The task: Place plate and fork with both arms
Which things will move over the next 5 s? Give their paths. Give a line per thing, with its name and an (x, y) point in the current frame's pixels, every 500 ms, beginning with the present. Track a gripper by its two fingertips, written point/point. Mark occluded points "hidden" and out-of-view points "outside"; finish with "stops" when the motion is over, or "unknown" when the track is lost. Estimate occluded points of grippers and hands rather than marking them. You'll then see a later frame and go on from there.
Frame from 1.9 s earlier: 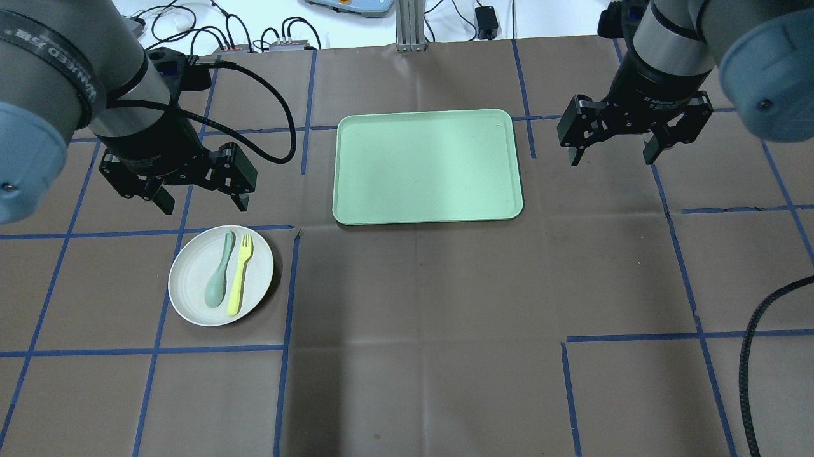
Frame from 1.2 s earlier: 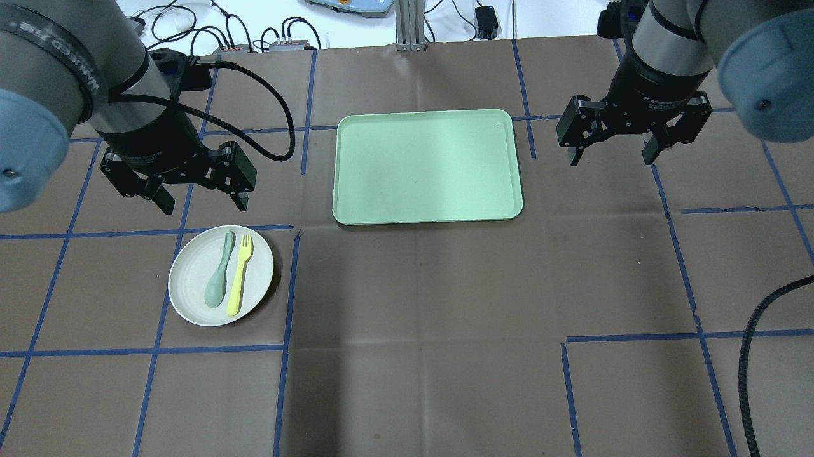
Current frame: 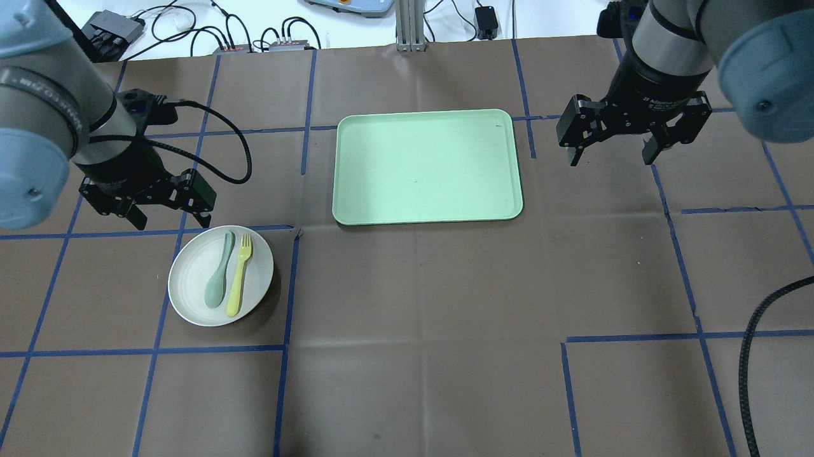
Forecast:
white round plate: (221, 275) (221, 275) (221, 275) (221, 275) (221, 275) (221, 275) (222, 275) (223, 271) (230, 259) (244, 243) (305, 216)
yellow plastic fork: (240, 274) (240, 274) (240, 274) (240, 274) (240, 274) (240, 274) (240, 274) (241, 269) (248, 256) (262, 240) (322, 214)
pale green spoon: (220, 272) (220, 272) (220, 272) (220, 272) (220, 272) (220, 272) (220, 272) (221, 268) (227, 257) (242, 243) (302, 216)
robot's left gripper: (149, 224)/(208, 221) (134, 256)/(185, 257) (139, 275)/(181, 274) (153, 274)/(191, 269) (160, 271)/(195, 266) (170, 271)/(190, 269) (175, 272)/(185, 271) (178, 270)/(180, 270) (183, 260)/(185, 259) (202, 243)/(203, 242) (253, 220)/(255, 219)

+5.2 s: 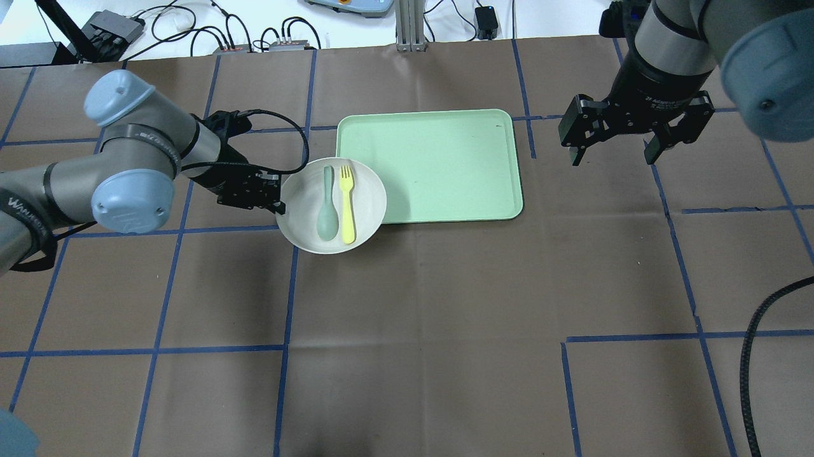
white round plate: (331, 206) (389, 179) (409, 169) (415, 163) (418, 158) stops
yellow plastic fork: (347, 204) (402, 178) (421, 168) (426, 162) (428, 156) stops
pale green spoon: (327, 206) (383, 180) (403, 170) (408, 164) (411, 158) stops
robot's left gripper: (277, 210)/(279, 210) (339, 181)/(341, 180) (364, 171)/(366, 171) (371, 159)/(372, 159) (372, 155)/(374, 154) (369, 155)/(375, 153) (346, 160)/(377, 151) (286, 180)/(337, 171) (220, 220)/(284, 216) (202, 230)/(268, 231) (208, 232)/(271, 240)
robot's right gripper: (577, 159)/(645, 158) (577, 159)/(645, 158) (577, 159)/(645, 158) (576, 159)/(644, 158) (576, 159)/(644, 157) (576, 158)/(644, 157) (575, 158)/(642, 157) (572, 150)/(640, 149) (536, 120)/(599, 119) (459, 106)/(516, 105) (430, 113)/(480, 112)

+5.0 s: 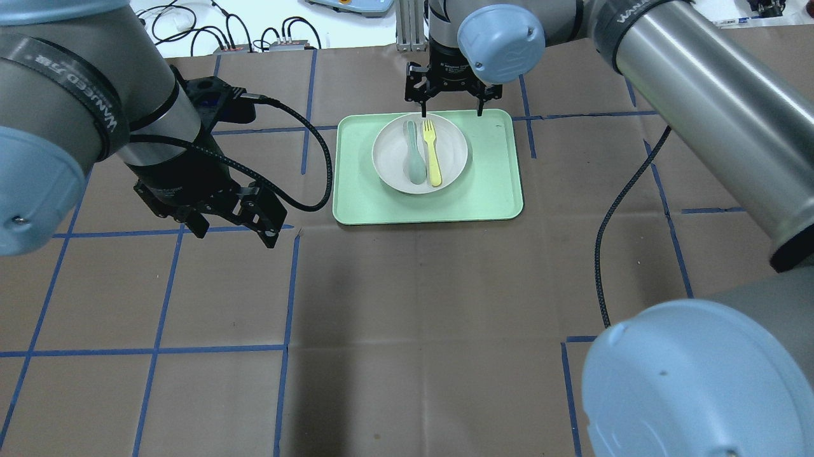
yellow plastic fork: (431, 154) (431, 154) (431, 154) (431, 154) (431, 154) (431, 154) (431, 153) (432, 150) (432, 145) (443, 140) (486, 143)
robot's left gripper: (208, 232)/(271, 240) (207, 231)/(271, 239) (208, 226)/(271, 233) (185, 220)/(249, 222) (185, 209)/(248, 211) (206, 215)/(268, 221) (214, 216)/(276, 227) stops
robot's right gripper: (429, 113)/(479, 112) (428, 122)/(468, 121) (434, 134)/(456, 133) (430, 143)/(449, 142) (428, 150)/(447, 149) (424, 155)/(443, 154) (429, 155)/(444, 154) (432, 154)/(440, 153) (430, 144)/(437, 143) (445, 139)/(452, 139) (483, 144)/(491, 144)

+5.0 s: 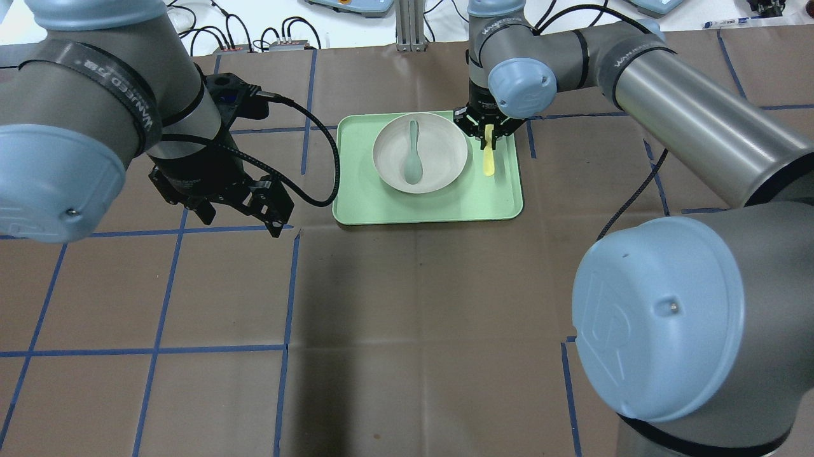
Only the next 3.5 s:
yellow plastic fork: (488, 143) (496, 156) (494, 159) stops
robot's right gripper: (485, 145)/(493, 145) (494, 158)/(501, 158) (490, 159)/(504, 158) (484, 142)/(526, 141) (512, 129)/(564, 125) (568, 158)/(632, 153) (579, 171)/(648, 166) (580, 165)/(650, 160)

